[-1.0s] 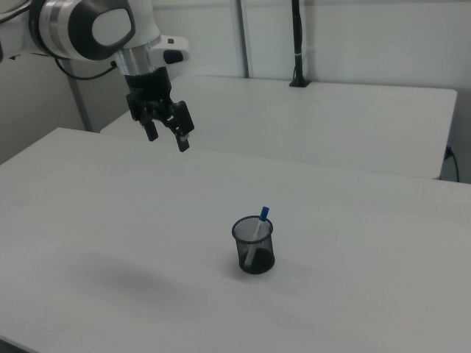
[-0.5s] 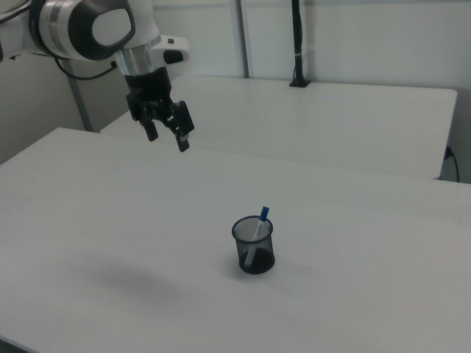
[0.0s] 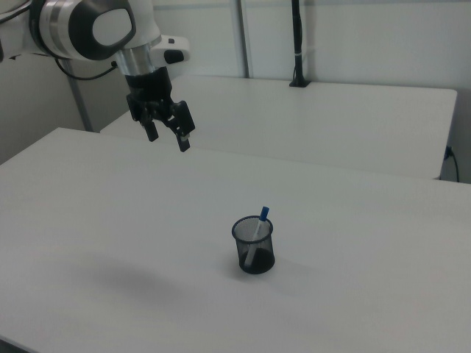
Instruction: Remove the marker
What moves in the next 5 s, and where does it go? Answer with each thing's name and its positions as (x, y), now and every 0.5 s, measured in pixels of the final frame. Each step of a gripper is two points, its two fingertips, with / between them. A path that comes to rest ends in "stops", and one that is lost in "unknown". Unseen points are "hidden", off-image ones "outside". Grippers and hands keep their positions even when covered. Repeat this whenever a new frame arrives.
blue and white marker: (256, 237) (256, 237) (256, 237) (256, 237) (256, 237) (256, 237) (255, 225) (252, 208) (247, 194) (214, 209) (181, 224)
gripper: (186, 149)/(157, 140) (213, 156)/(178, 152) (255, 172)/(220, 168) (272, 201)/(239, 195) (278, 212)/(252, 205) (276, 218)/(256, 211) (273, 217)/(263, 213) (274, 204)/(268, 202) (261, 158)/(255, 156) (215, 158)/(210, 156) (194, 201)/(188, 199)

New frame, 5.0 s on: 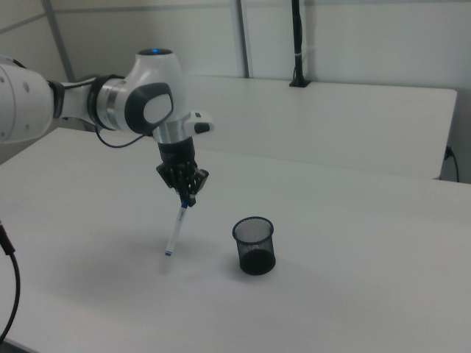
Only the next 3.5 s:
blue and white marker: (177, 226) (184, 233) (191, 240) (194, 242) stops
gripper: (193, 204)/(188, 202) (202, 211)/(196, 209) (212, 218)/(195, 213) (216, 203)/(190, 195) (194, 158)/(165, 151) (161, 143)/(132, 135) (172, 139)/(142, 131) (177, 139)/(144, 131)

